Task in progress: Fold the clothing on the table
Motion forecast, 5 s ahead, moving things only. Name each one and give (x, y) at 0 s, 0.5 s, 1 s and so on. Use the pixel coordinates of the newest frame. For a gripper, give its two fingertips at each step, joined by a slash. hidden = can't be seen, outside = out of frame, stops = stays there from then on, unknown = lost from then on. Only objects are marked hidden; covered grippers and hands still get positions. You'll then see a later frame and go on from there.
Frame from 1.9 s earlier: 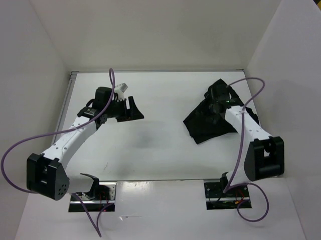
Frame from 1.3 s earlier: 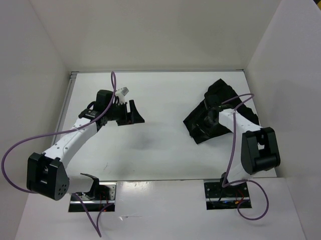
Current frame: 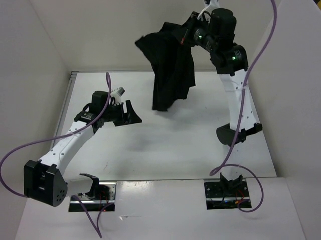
black pleated skirt: (170, 65) (164, 102) (158, 132) (157, 129) (156, 126) (156, 126) (156, 125) (156, 125) (155, 124) (159, 103) (160, 97)
robot's left gripper: (132, 122)/(142, 121) (131, 124)/(141, 122) (124, 126)/(136, 123) (113, 143)/(124, 139) (117, 150)/(125, 147) (124, 155)/(126, 154) (127, 144)/(127, 144) (126, 147)/(126, 147) (124, 145)/(124, 145) (134, 117)/(134, 117) (132, 119)/(132, 119)
robot's right gripper: (171, 34)/(171, 34) (167, 152)/(167, 152) (179, 162)/(179, 162) (184, 159)/(184, 159) (188, 153)/(188, 153) (187, 154)/(187, 154) (181, 148)/(191, 150) (184, 154)/(193, 157) (184, 148)/(190, 151) (186, 114)/(189, 116) (188, 117)/(191, 119)

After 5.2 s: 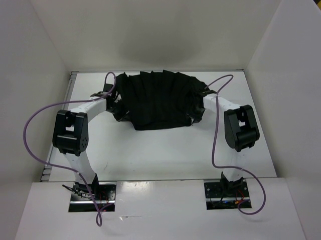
black pleated skirt: (160, 98) (159, 98) (157, 101) (152, 104) (151, 104) (151, 104) (152, 105) (155, 96) (162, 107) (165, 125) (162, 121)
robot's left gripper: (132, 120)/(132, 120) (132, 121)/(132, 121) (127, 122)/(127, 122) (122, 128)/(122, 128) (122, 130)/(122, 130) (122, 131)/(122, 131) (124, 132)/(124, 132) (128, 90)/(128, 90) (126, 94)/(126, 94) (127, 93)/(127, 93) (133, 87)/(133, 87)
robot's right gripper: (188, 120)/(193, 122) (189, 120)/(189, 120) (191, 120)/(191, 120) (197, 117)/(202, 120) (187, 119)/(193, 122) (182, 121)/(187, 124) (181, 127)/(181, 127) (191, 80)/(191, 80) (191, 101)/(191, 101) (201, 87)/(201, 87) (193, 92)/(193, 92)

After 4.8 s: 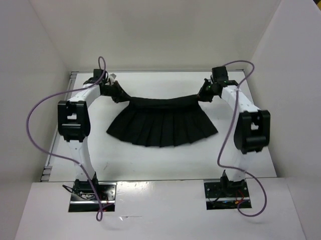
black pleated skirt: (162, 122) (162, 118) (161, 120) (157, 129) (157, 130) (157, 130) (155, 131) (154, 132) (155, 132) (157, 131) (157, 130)
robot's left gripper: (133, 99)/(133, 99) (132, 85)/(132, 85) (129, 110)/(129, 110) (128, 136)/(128, 135) (117, 118)/(126, 113) (136, 109)/(136, 109) (145, 117)/(145, 117) (157, 117)/(157, 117) (156, 126)/(156, 126) (167, 128)/(167, 128) (164, 122)/(164, 122)
robot's right gripper: (195, 98)/(195, 98) (192, 89)/(192, 89) (195, 114)/(195, 114) (195, 134)/(198, 135) (197, 114)/(211, 119) (191, 115)/(204, 119) (185, 118)/(194, 122) (186, 127)/(186, 127) (187, 126)/(187, 126) (173, 114)/(173, 114) (171, 114)/(171, 114)

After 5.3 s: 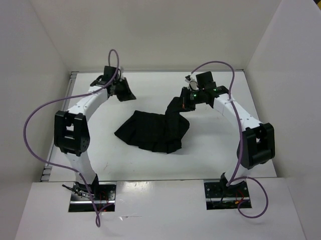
black pleated skirt: (155, 129) (154, 127) (153, 125) (148, 125) (146, 125) stops
robot's left gripper: (136, 99)/(136, 99) (123, 119)/(123, 119) (135, 127)/(135, 127) (135, 127)/(135, 127) (122, 94)/(122, 94) (145, 106)/(145, 106) (145, 108)/(145, 108) (131, 122)/(131, 122) (123, 121)/(123, 121) (120, 118)/(120, 118) (113, 114)/(113, 114)
robot's right gripper: (173, 111)/(173, 111) (172, 107)/(172, 107) (161, 101)/(161, 101) (141, 110)/(141, 110) (131, 97)/(137, 102) (152, 91)/(152, 91) (159, 119)/(159, 119) (160, 124)/(160, 124) (157, 117)/(158, 117) (146, 120)/(146, 120) (122, 134)/(122, 134)

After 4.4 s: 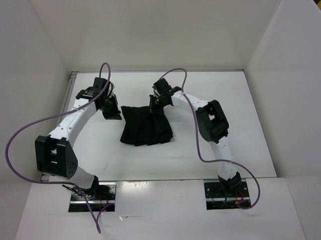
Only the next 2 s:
robot's left gripper: (121, 118)/(121, 118) (115, 115)/(115, 115) (112, 114)/(114, 113) (111, 132)/(124, 127) (121, 132)/(134, 127)
robot's right gripper: (147, 117)/(147, 117) (126, 134)/(126, 134) (130, 123)/(135, 122) (161, 131)/(174, 135) (159, 125)/(173, 131)

